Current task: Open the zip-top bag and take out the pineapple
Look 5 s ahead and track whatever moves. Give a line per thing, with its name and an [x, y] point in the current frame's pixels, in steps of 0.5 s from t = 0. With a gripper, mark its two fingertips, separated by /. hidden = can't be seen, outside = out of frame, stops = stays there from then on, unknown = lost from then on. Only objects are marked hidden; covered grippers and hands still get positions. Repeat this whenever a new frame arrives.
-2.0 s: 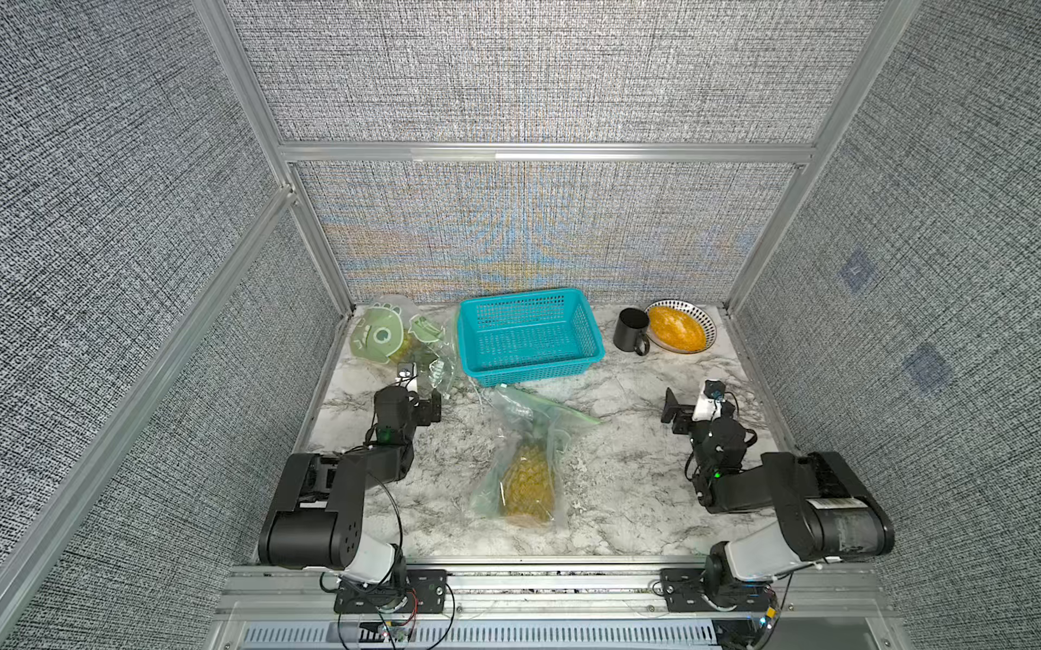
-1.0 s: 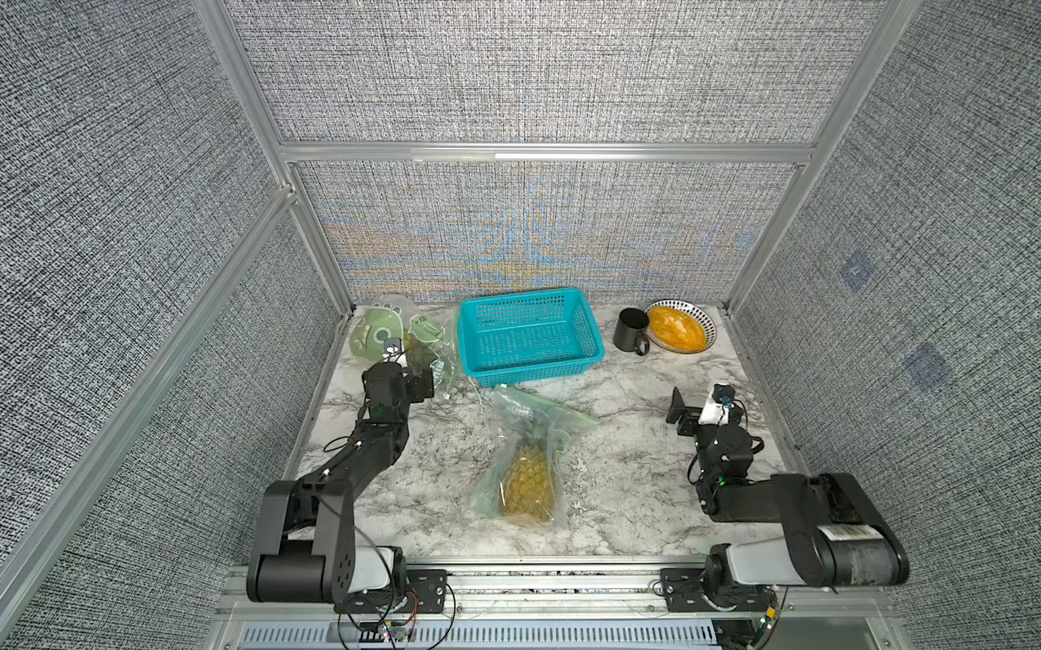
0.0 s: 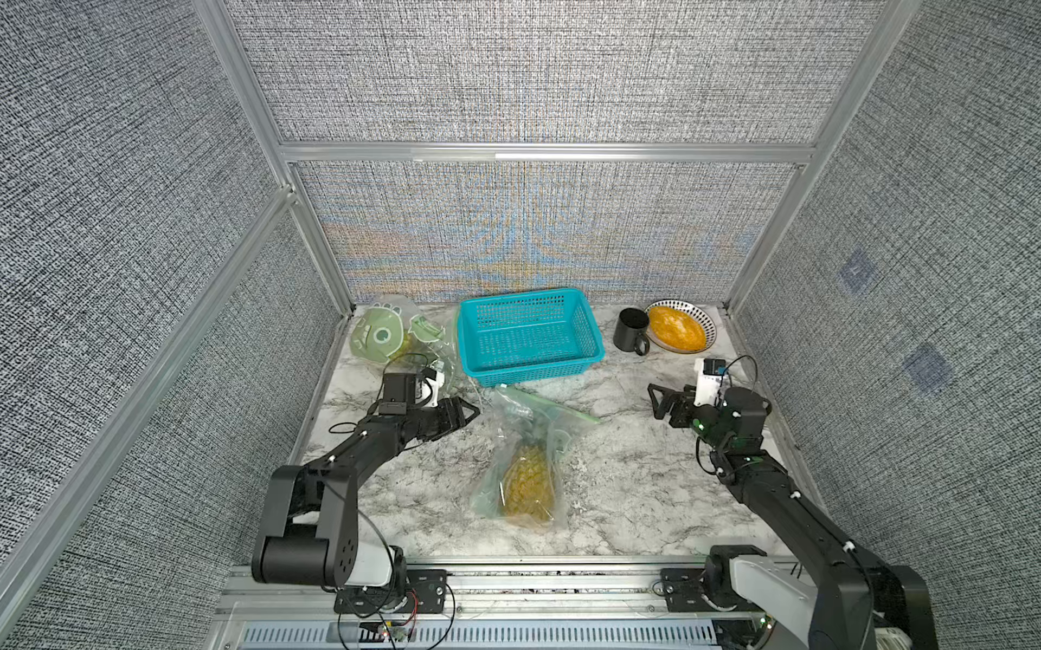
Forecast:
clear zip-top bag: [530, 453] [530, 453] [532, 453] [535, 453] [543, 434] [553, 431] [551, 422] stops
pineapple: [529, 471] [529, 471] [530, 471] [547, 477] [554, 442] [559, 438] [558, 428] stops
robot's left gripper: [460, 421]/[479, 412] [486, 398]/[497, 391] [499, 395]/[500, 395] [516, 377]/[517, 377] [537, 358]/[538, 358] [568, 354]/[568, 354] [570, 356]/[570, 356] [569, 356]/[570, 357] [569, 359]/[569, 359] [562, 362]/[563, 362] [558, 361]/[559, 362]
robot's right gripper: [649, 386]/[683, 388] [645, 390]/[677, 390] [642, 393]/[674, 392] [611, 373]/[637, 360] [585, 348]/[593, 329] [588, 357]/[593, 336] [580, 363]/[582, 348] [576, 362]/[578, 352] [575, 359]/[575, 356] [575, 366]/[575, 363] [585, 364]/[586, 361]

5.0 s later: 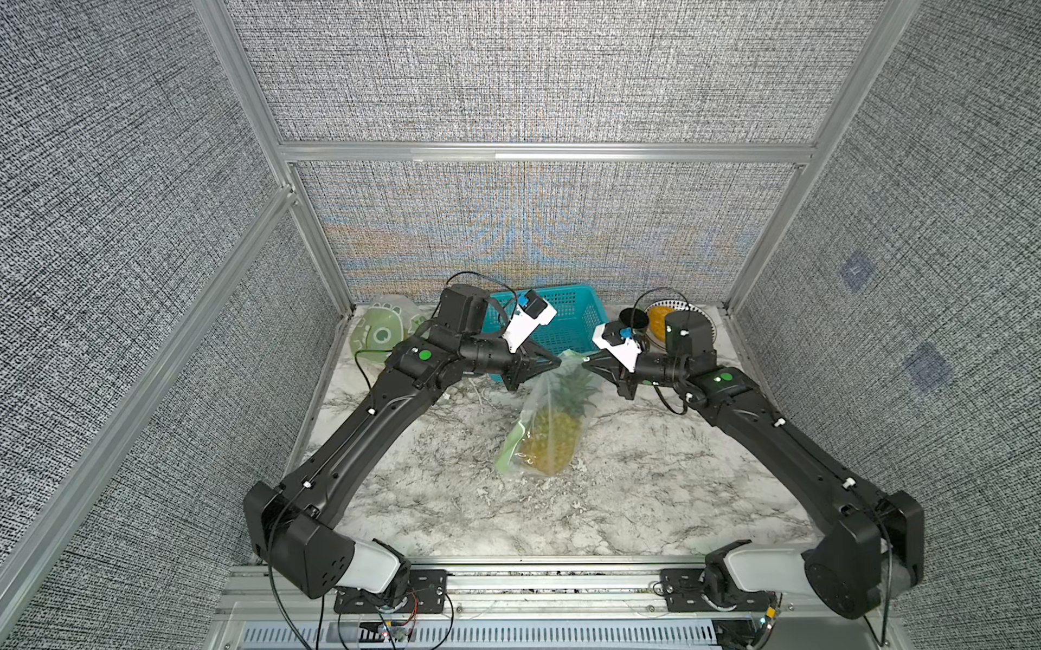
pineapple: [555, 427] [558, 426] [557, 428] [555, 432] [550, 436] [543, 444] stops
robot's left gripper: [558, 361]/[559, 362] [553, 362]/[554, 363] [551, 367]/[552, 367] [554, 380]/[554, 381] [552, 391]/[552, 392] [549, 398]/[549, 398] [544, 402]/[544, 403] [534, 410]/[534, 411] [523, 409]/[524, 410] stops
robot's right gripper: [585, 364]/[586, 361] [613, 362]/[615, 360] [629, 372]/[632, 369] [620, 379]/[622, 376] [624, 374]/[634, 359] [603, 374]/[614, 353] [595, 374]/[596, 371] [587, 376]/[587, 375] [587, 371]/[591, 360] [564, 404]/[566, 391] [544, 414]/[548, 395]

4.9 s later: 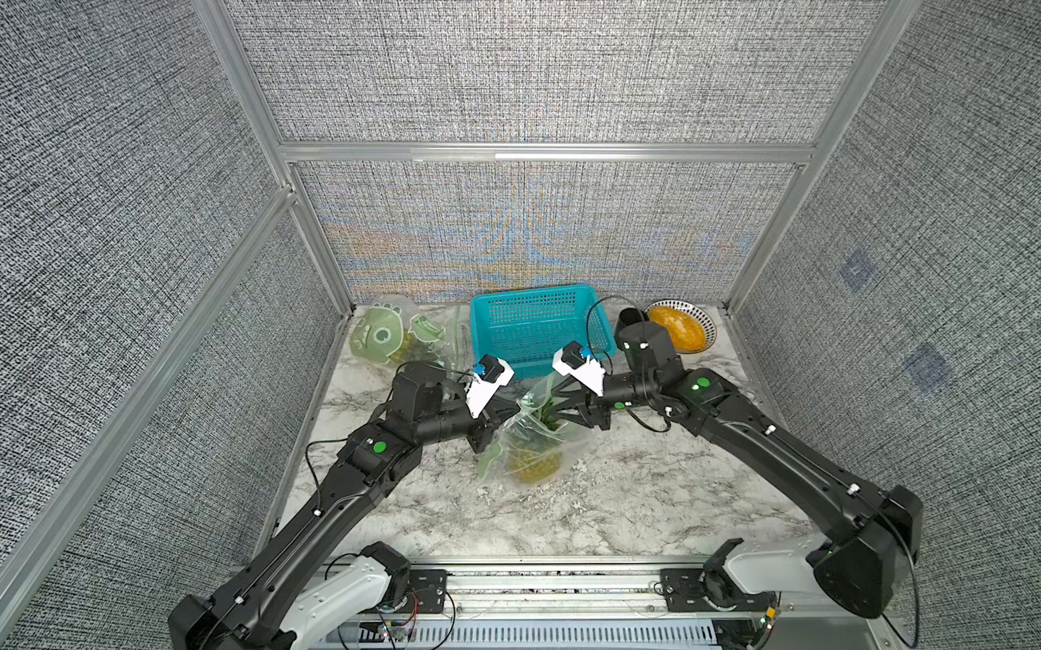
clear zip-top bag: [538, 429] [535, 431] [534, 432] [534, 431] [537, 426] [545, 419] [553, 412] [560, 414] [565, 416] [566, 411] [566, 402]
pineapple: [540, 445] [540, 445] [540, 445] [543, 442] [549, 433] [554, 420] [559, 411] [562, 403] [564, 399] [571, 379] [573, 354]
robot's left gripper: [519, 406]/[519, 407] [518, 407]/[518, 408] [518, 408]/[518, 408] [506, 406]/[507, 407] [499, 397]/[500, 398] [502, 397]/[515, 411] [492, 410]/[519, 433] [510, 423]/[528, 439] [522, 426]/[525, 428] stops
robot's right gripper: [548, 412]/[551, 395] [535, 415]/[540, 392] [528, 417]/[535, 395] [539, 409]/[540, 406] [542, 410]/[543, 406] [553, 386]/[555, 383] [562, 373]/[563, 370] [565, 368]/[566, 365] [570, 364]/[572, 360] [590, 338]/[591, 335] [603, 306]/[605, 303]

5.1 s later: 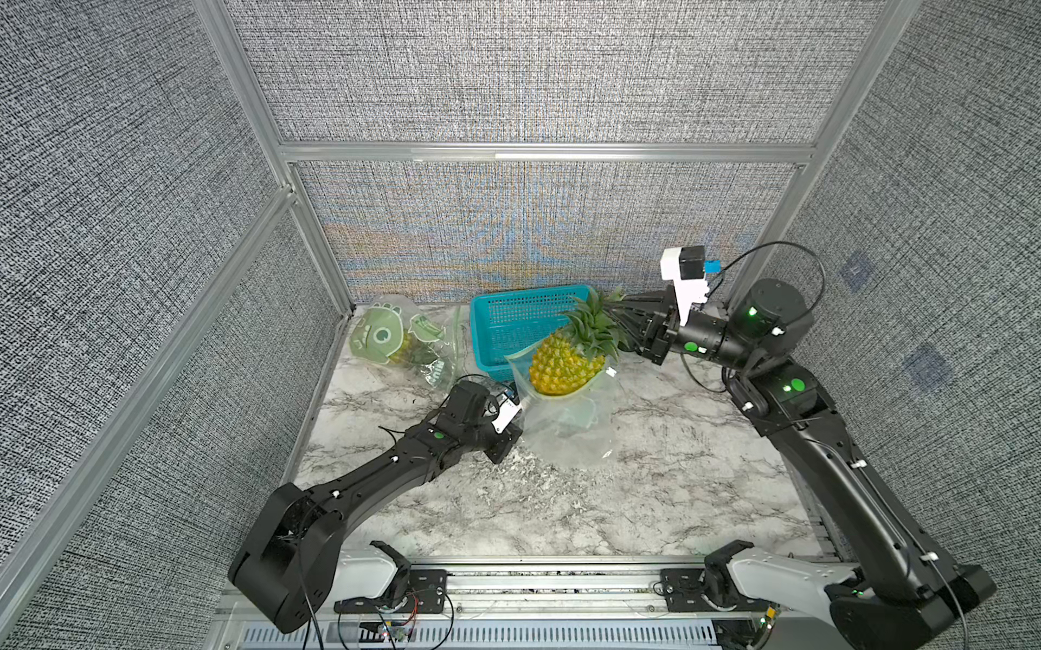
clear zip-top bag: [566, 400] [575, 393] [582, 411] [573, 416] [563, 409] [549, 407] [535, 405] [520, 403] stops
pineapple: [573, 349] [575, 348] [582, 348] [590, 338] [600, 307] [595, 306] [590, 305] [586, 309] [582, 317] [580, 322] [579, 325]
robot's left gripper: [521, 433]/[521, 433] [533, 431]/[533, 432] [529, 432]/[530, 433] [516, 436]/[517, 437] [499, 438]/[500, 439] [493, 436]/[494, 437] [472, 426]/[473, 426] [451, 427]/[452, 427] stops
robot's right gripper: [603, 302]/[605, 299] [594, 297]/[595, 294] [600, 295]/[602, 292] [623, 280]/[625, 276] [632, 249]/[635, 247] [627, 233]/[630, 231] [610, 244]/[613, 243] [595, 259]/[597, 258] [588, 272]/[591, 272] [586, 284]/[589, 283] [585, 290]/[588, 290]

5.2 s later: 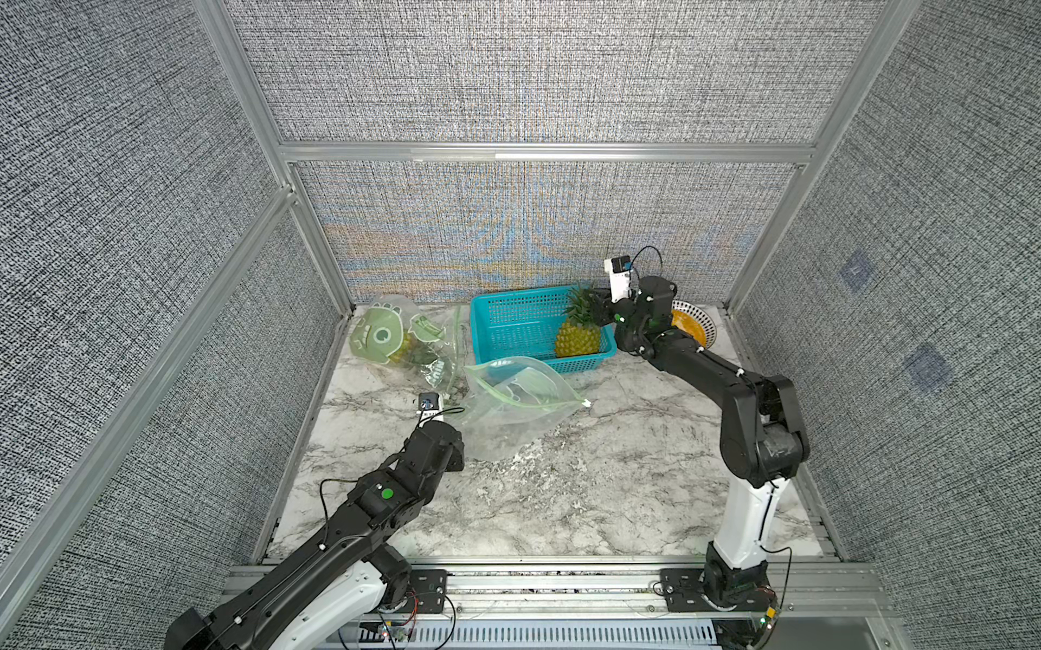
clear zip-top bag: [517, 405] [517, 406] [526, 408] [560, 439] [612, 448] [667, 452] [704, 438] [734, 440] [748, 435] stops
robot's left gripper: [446, 431]/[447, 431] [446, 430]/[447, 430] [454, 429]/[455, 429] [502, 407]/[502, 408] [569, 393]/[570, 393] [644, 394]/[645, 394] [684, 379]/[684, 379] [681, 373]/[707, 386] [575, 342]/[606, 355] [457, 341]/[486, 342] [441, 321]/[463, 321]
robot's right gripper: [585, 290]/[588, 289] [582, 278]/[598, 273] [596, 263]/[617, 256] [634, 274]/[658, 266] [665, 292]/[692, 283] [691, 294]/[721, 285] [704, 296]/[735, 289] [707, 297]/[738, 291] [691, 303]/[720, 296] [680, 313]/[707, 306] [677, 319]/[702, 312]

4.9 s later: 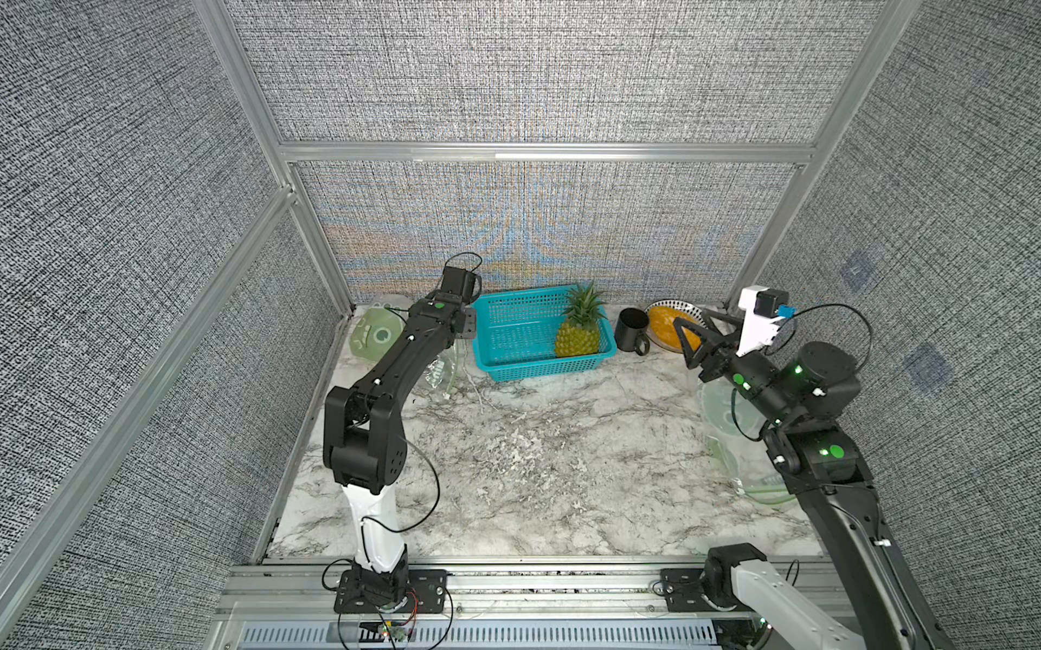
clear zip-top bag: [407, 344] [407, 346] [407, 346] [429, 372] [477, 413] [501, 426] [510, 426] [524, 405] [555, 381] [563, 382] [571, 385]
pineapple: [407, 348] [407, 348] [407, 348] [423, 374] [472, 424] [494, 434] [504, 432] [524, 418] [560, 397] [562, 402] [569, 405]
robot's left gripper: [442, 323]/[463, 323] [445, 323]/[460, 324] [452, 324]/[454, 324] [435, 333]/[437, 334] [476, 371]/[477, 372] [521, 382]/[522, 383] [522, 379]/[523, 380] [492, 372]/[517, 389] [483, 396]/[511, 412] [469, 381]/[503, 389] [492, 371]/[519, 383]
robot's right gripper: [677, 319]/[702, 312] [677, 318]/[702, 312] [674, 319]/[698, 312] [649, 332]/[671, 324] [600, 365]/[617, 347] [538, 368]/[544, 340] [522, 360]/[522, 359] [548, 339]/[548, 338] [564, 334]/[564, 333] [585, 341]/[586, 340] [627, 352]/[627, 351]

